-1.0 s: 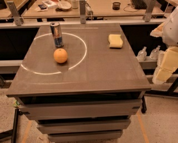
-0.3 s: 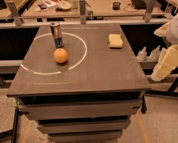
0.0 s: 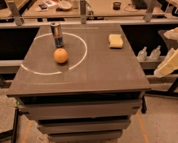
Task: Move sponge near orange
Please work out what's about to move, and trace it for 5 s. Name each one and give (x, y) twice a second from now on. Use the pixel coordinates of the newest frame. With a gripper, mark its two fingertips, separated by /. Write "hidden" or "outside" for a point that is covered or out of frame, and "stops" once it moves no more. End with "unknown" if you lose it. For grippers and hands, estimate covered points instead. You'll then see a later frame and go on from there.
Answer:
robot gripper: (157, 75)/(156, 72) (152, 65)/(152, 62) (147, 59)/(147, 57) (141, 57)/(142, 55) (133, 57)/(134, 55) (125, 54)/(126, 52) (118, 52)/(120, 50) (113, 51)/(115, 49) (107, 49)/(109, 47) stops

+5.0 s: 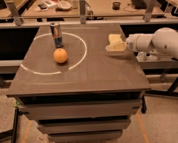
yellow sponge: (115, 41) (115, 41) (114, 42) (112, 38) (110, 34) (107, 35) (101, 45) (97, 53) (96, 54) (88, 57) (80, 59)
robot gripper: (107, 49)/(110, 47) (107, 49)/(110, 46) (108, 47)/(111, 42) (108, 42)/(111, 37) (109, 38)/(110, 32) (108, 39)/(108, 32) (104, 49)/(103, 42) (102, 56)/(99, 48) (101, 57)/(98, 50) (94, 59)/(90, 52) (86, 62)/(83, 54)

